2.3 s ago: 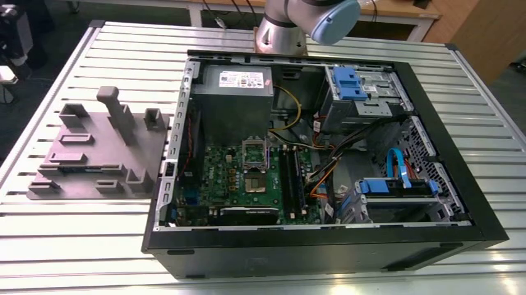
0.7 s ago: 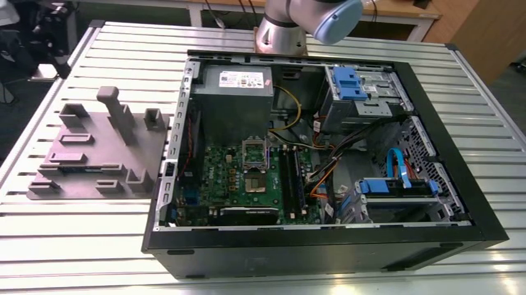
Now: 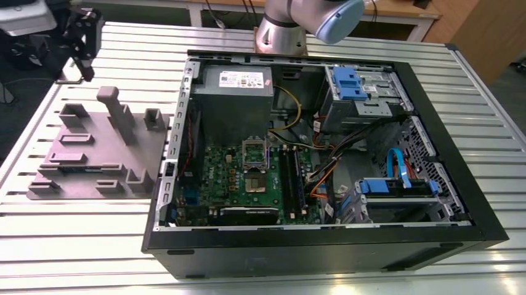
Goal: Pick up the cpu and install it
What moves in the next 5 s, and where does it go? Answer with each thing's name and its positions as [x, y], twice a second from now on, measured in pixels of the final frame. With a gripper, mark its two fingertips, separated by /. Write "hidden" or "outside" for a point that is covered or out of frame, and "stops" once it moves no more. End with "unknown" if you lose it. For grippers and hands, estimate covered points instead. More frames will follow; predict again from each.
silver square CPU: [69, 74] [70, 68] [76, 65] [91, 66] [107, 67] [124, 68] [141, 70] [161, 72] [176, 73] [191, 74] [207, 76]
gripper: [90, 82]/[62, 81] [92, 77]/[64, 76] [93, 71]/[65, 70] [110, 72]/[81, 71] [127, 73]/[99, 72] [143, 74]/[116, 73] [160, 75]/[132, 74] [176, 77]/[149, 76] [192, 78]/[166, 77] [208, 79]/[182, 78] [223, 81]/[197, 80]

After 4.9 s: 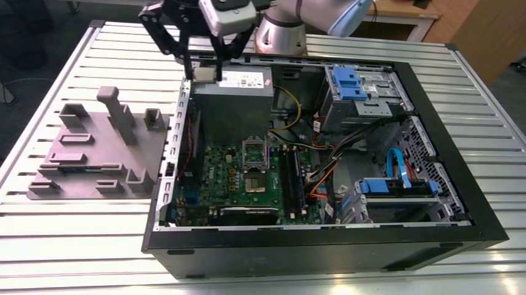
silver square CPU: [204, 75] [220, 77] [230, 80] [232, 87] [238, 92] [252, 96] [267, 99] [277, 102] [280, 104] [280, 111] [277, 118]
gripper: [220, 80]/[194, 79] [235, 82]/[210, 81] [246, 84]/[221, 83] [247, 91]/[221, 90] [252, 97]/[227, 96] [267, 101]/[242, 100] [281, 103]/[256, 103] [292, 105]/[268, 105] [293, 106]/[269, 106] [292, 114]/[269, 114] [292, 123]/[268, 123]

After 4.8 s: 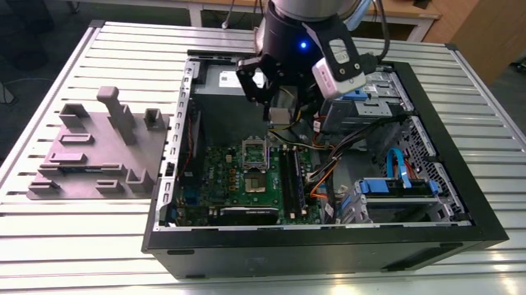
silver square CPU: [279, 116] [272, 121] [268, 126] [267, 131] [266, 136] [265, 142] [264, 150] [263, 153] [263, 158] [263, 162] [262, 166]
gripper: [292, 121]/[268, 120] [287, 126]/[264, 125] [278, 129]/[254, 129] [277, 133]/[254, 133] [277, 138]/[254, 138] [277, 145]/[254, 145] [277, 153]/[254, 153] [277, 157]/[254, 156] [276, 161]/[254, 160] [276, 166]/[254, 165] [275, 170]/[254, 170]

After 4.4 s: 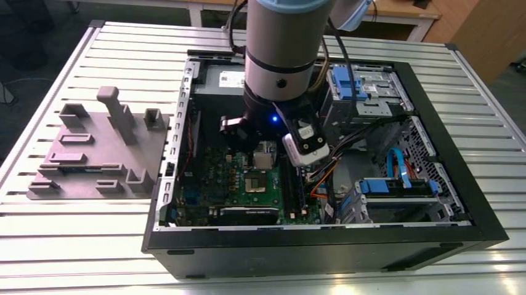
silver square CPU: [263, 161] [262, 165] [262, 168] [261, 172] [261, 175] [260, 177] [259, 178] [258, 179] stops
gripper: [276, 165]/[254, 164] [275, 170]/[254, 169] [275, 173]/[253, 173] [274, 176]/[253, 175] [274, 178]/[253, 178] [273, 181]/[252, 180] [272, 182]/[251, 181] stops

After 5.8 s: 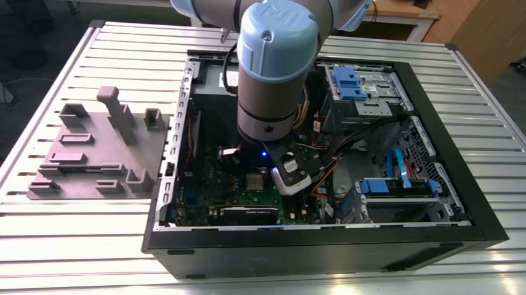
gripper: [269, 184]/[248, 184] [270, 184]/[247, 184] [270, 184]/[247, 184] [270, 184]/[247, 184] [268, 183]/[248, 183] [262, 181]/[253, 181] [258, 180]/[257, 180] stops

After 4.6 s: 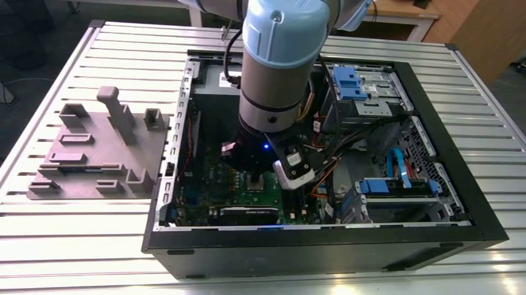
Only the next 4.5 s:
gripper: [257, 180]/[257, 180] [257, 176]/[257, 176] [258, 173]/[258, 173] [258, 173]/[258, 173] [258, 171]/[258, 171] [260, 165]/[260, 165] [264, 163]/[264, 163] stops

